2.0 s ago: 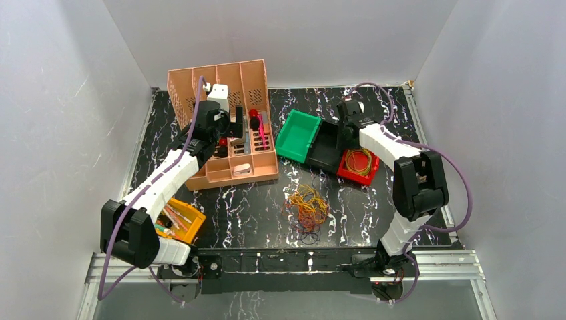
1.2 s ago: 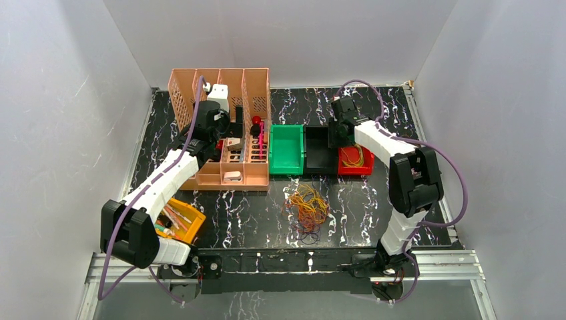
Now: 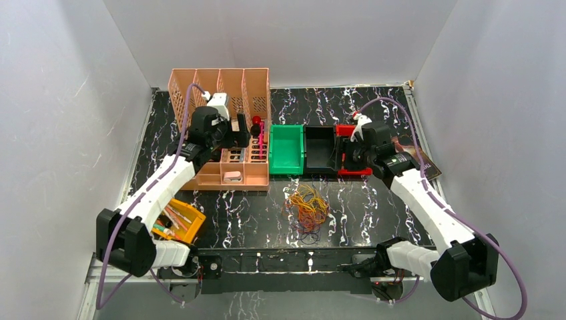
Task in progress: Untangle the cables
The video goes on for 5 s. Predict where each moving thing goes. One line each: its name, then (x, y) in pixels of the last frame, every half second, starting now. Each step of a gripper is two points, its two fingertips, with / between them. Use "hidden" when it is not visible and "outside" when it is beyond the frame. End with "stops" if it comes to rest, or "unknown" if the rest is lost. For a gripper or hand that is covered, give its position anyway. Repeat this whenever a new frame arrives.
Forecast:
yellow cable: (308, 200) (308, 200) (308, 200) (308, 200) (308, 198) (308, 197) (307, 194) (307, 191) (307, 190) (306, 190) (303, 182)
robot's left gripper: (226, 135)/(251, 135) (225, 153)/(250, 155) (225, 159)/(250, 162) (225, 157)/(250, 161) (226, 157)/(251, 161) (229, 157)/(253, 162) (232, 154)/(255, 158) (267, 150)/(288, 161) (282, 158)/(302, 171) (283, 157)/(300, 164) (277, 172)/(293, 177)
robot's right gripper: (327, 163)/(341, 163) (312, 186)/(320, 184) (310, 187)/(317, 184) (306, 183)/(311, 181) (306, 186)/(309, 185) (308, 186)/(309, 186) (305, 173)/(305, 173) (304, 165)/(304, 165) (300, 163)/(300, 163) (297, 163)/(297, 163) (297, 158)/(297, 158)

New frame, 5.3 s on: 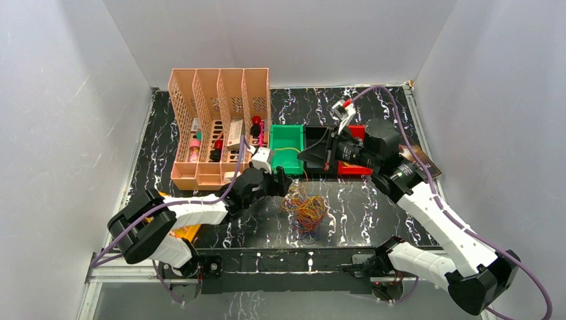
yellow cable: (299, 173) (304, 154) (307, 146) (308, 147) (309, 146) (310, 147) (311, 148) (311, 159) (312, 164) (312, 164) (308, 169)
robot's left gripper: (275, 175)/(292, 179) (272, 180)/(290, 185) (281, 169)/(299, 184) (309, 178)/(321, 197) (300, 185)/(311, 204) (304, 187)/(314, 208) (320, 188)/(321, 189) (318, 158)/(319, 159) (324, 134)/(325, 135) (314, 149)/(315, 151) (304, 152)/(310, 162)
robot's right gripper: (298, 154)/(298, 154) (309, 124)/(309, 124) (314, 119)/(314, 119) (314, 123)/(314, 123) (316, 122)/(316, 122) (317, 123)/(317, 123) (319, 126)/(319, 126) (325, 144)/(325, 144) (323, 158)/(323, 158) (323, 150)/(323, 150) (318, 158)/(318, 158)

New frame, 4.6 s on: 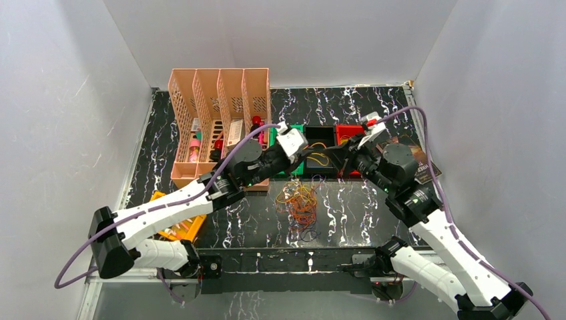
yellow cable: (311, 164) (307, 171) (307, 174) (305, 176) (302, 173) (301, 155) (306, 126) (306, 122) (308, 130) (325, 154) (326, 151)
robot's left gripper: (314, 150)/(315, 151) (304, 152)/(310, 162) (306, 152)/(312, 164) (308, 157)/(310, 161) (306, 155)/(307, 156) (300, 116)/(302, 117) (301, 89)/(302, 90) (288, 92)/(290, 93) (289, 146)/(291, 147) (308, 162)/(310, 164) (315, 164)/(318, 167)
robot's right gripper: (323, 149)/(323, 149) (318, 158)/(318, 158) (316, 163)/(316, 163) (314, 168)/(314, 168) (318, 164)/(324, 156) (316, 176)/(328, 164) (294, 176)/(303, 164) (305, 171)/(305, 171) (325, 133)/(325, 133) (321, 138)/(321, 138) (316, 140)/(316, 140)

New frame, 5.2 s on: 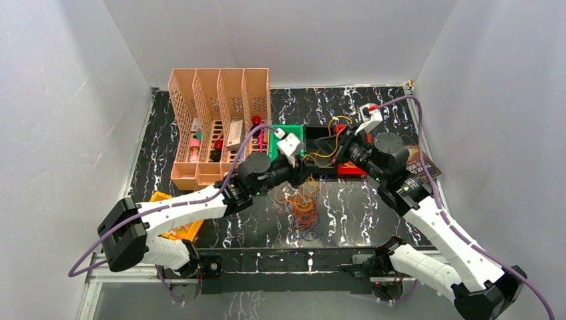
yellow cable: (326, 149) (323, 155) (314, 168) (307, 178) (307, 176) (310, 172) (310, 154) (308, 137) (300, 139) (302, 141) (305, 141)
robot's left gripper: (315, 163)/(319, 167) (319, 164)/(320, 165) (316, 160)/(317, 161) (310, 148)/(311, 149) (311, 140)/(312, 141) (315, 141)/(316, 142) (318, 130)/(319, 131) (304, 94)/(305, 95) (303, 79)/(304, 80) (301, 87)/(303, 88) (300, 91)/(302, 92)
robot's right gripper: (316, 140)/(316, 140) (314, 141)/(314, 141) (321, 146)/(329, 145) (331, 173)/(343, 170) (314, 181)/(325, 173) (300, 170)/(309, 162) (297, 175)/(301, 172) (306, 201)/(311, 200) (311, 187)/(319, 182) (322, 172)/(335, 162) (317, 166)/(329, 146)

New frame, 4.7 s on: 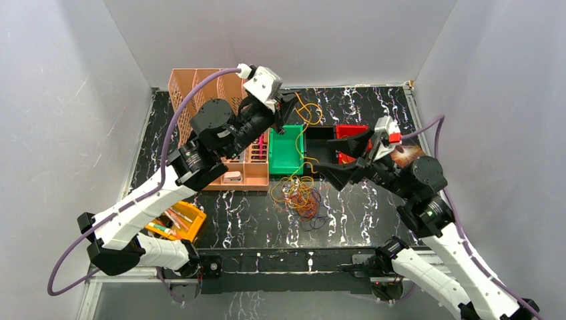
yellow cable: (303, 141) (306, 141) (302, 145) (296, 148) (298, 146) (301, 146) (313, 147) (330, 150) (341, 147) (350, 149) (356, 149)
robot's left gripper: (301, 93)/(303, 94) (305, 97)/(306, 98) (302, 106)/(304, 107) (292, 107)/(293, 108) (294, 106)/(295, 107) (299, 107)/(300, 108) (296, 108)/(299, 110) (287, 117)/(302, 127) (277, 135)/(298, 148) (273, 147)/(297, 160) (273, 155)/(297, 169)
robot's right gripper: (313, 162)/(325, 142) (292, 148)/(297, 141) (310, 143)/(310, 143) (310, 151)/(317, 142) (296, 163)/(299, 147) (289, 153)/(289, 152) (303, 143)/(303, 143) (323, 126)/(323, 126) (332, 112)/(332, 112) (349, 108)/(349, 108) (354, 103)/(354, 103)

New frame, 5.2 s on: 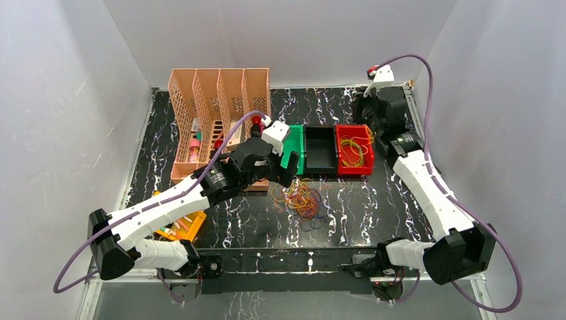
robot's left gripper: (273, 156)/(297, 169) (273, 155)/(299, 169) (275, 157)/(301, 171) (277, 161)/(301, 176) (276, 164)/(300, 179) stops
robot's right gripper: (352, 103)/(352, 103) (341, 116)/(341, 116) (345, 129)/(345, 129) (343, 144)/(343, 144) (346, 148)/(347, 148) (351, 130)/(361, 132) (346, 137)/(355, 138) (344, 135)/(348, 136) (346, 141)/(348, 141) (352, 138)/(353, 138) (351, 132)/(356, 133)

